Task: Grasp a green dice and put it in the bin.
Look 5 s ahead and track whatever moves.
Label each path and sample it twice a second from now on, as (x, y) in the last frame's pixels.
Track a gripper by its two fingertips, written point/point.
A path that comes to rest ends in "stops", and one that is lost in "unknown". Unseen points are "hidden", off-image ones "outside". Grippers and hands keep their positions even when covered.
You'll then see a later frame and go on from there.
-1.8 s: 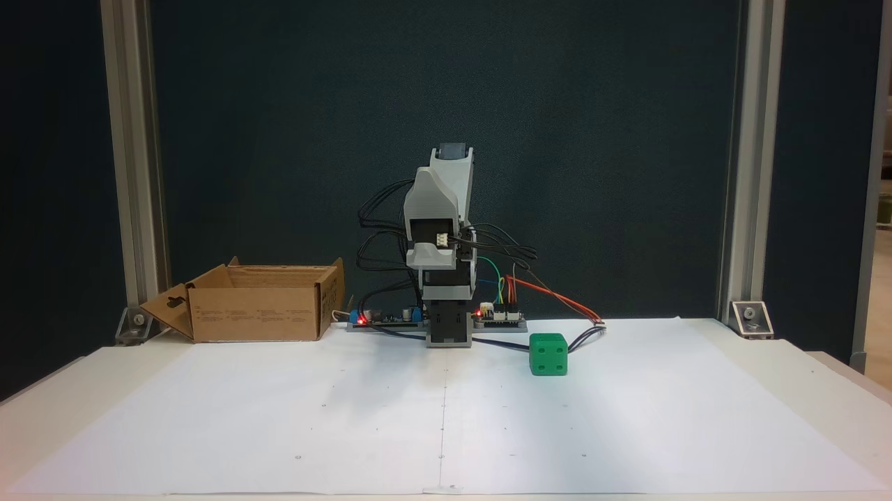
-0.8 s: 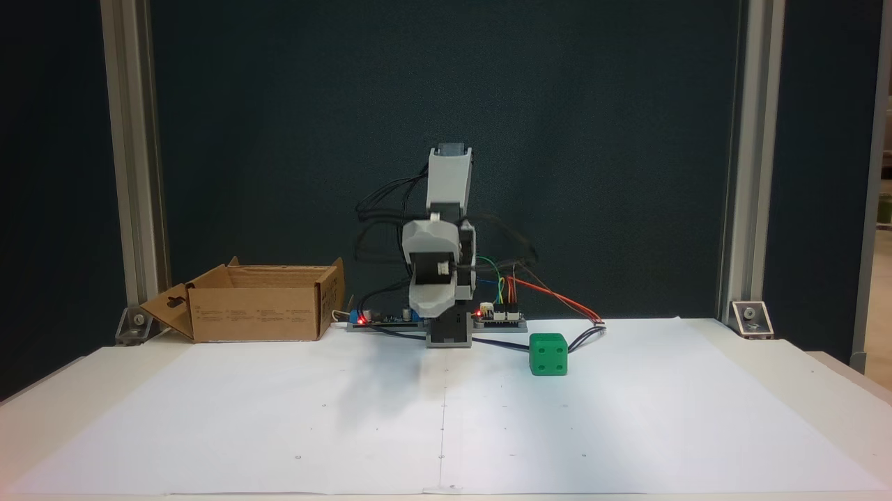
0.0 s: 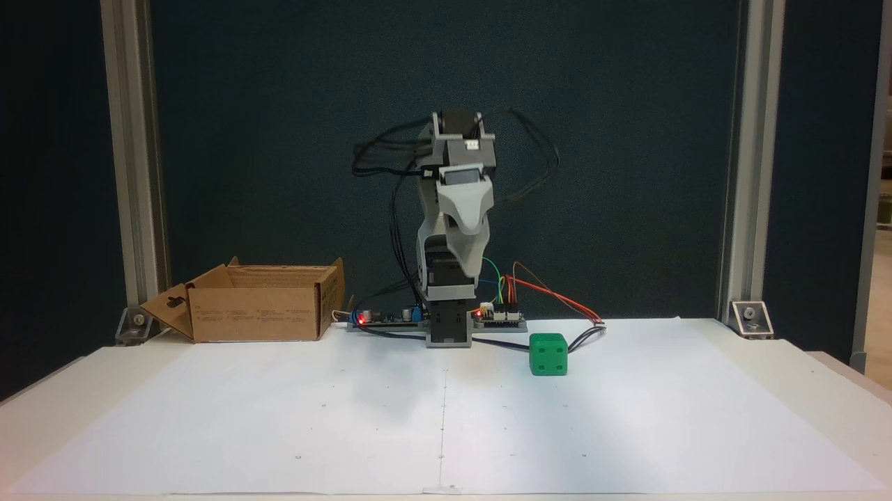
gray robot gripper: (471, 228)/(468, 273) (517, 238)/(510, 262) (554, 249)/(544, 256) (559, 266)/(547, 272) (564, 284)/(549, 287) (562, 298)/(550, 298) (551, 305)/(546, 302) (543, 314)/(538, 310) (544, 329)/(539, 323) (547, 347)/(543, 339) (548, 359)/(544, 349)

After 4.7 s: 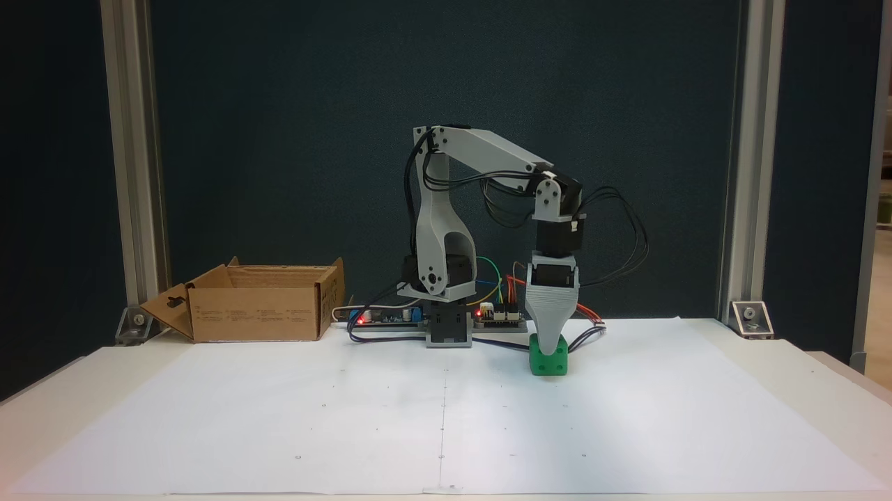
green dice: (548, 354) (548, 354) (548, 354) (546, 352) (530, 316) (389, 238) (256, 205) (275, 241) hidden hidden hidden
gray robot gripper: (548, 354)/(544, 345) (548, 362)/(544, 352) (548, 370)/(544, 359) (538, 373)/(538, 362) (510, 338)/(531, 330) (358, 247)/(405, 261) (224, 202)/(270, 229) (252, 246)/(294, 255) (233, 276)/(288, 281) (185, 160)/(238, 212) (364, 168)/(396, 232)

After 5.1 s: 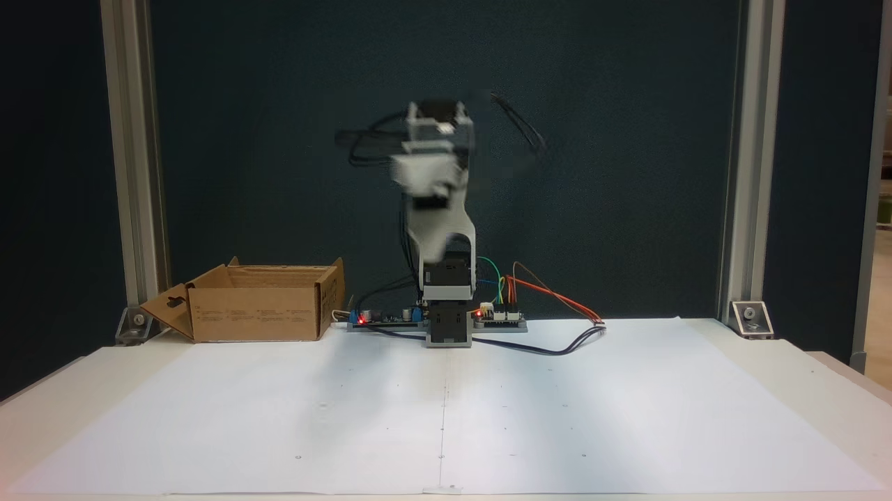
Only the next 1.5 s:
gray robot gripper: (400, 170)/(428, 237) (428, 250)/(439, 322) (439, 250)/(443, 325) (440, 197)/(443, 272)

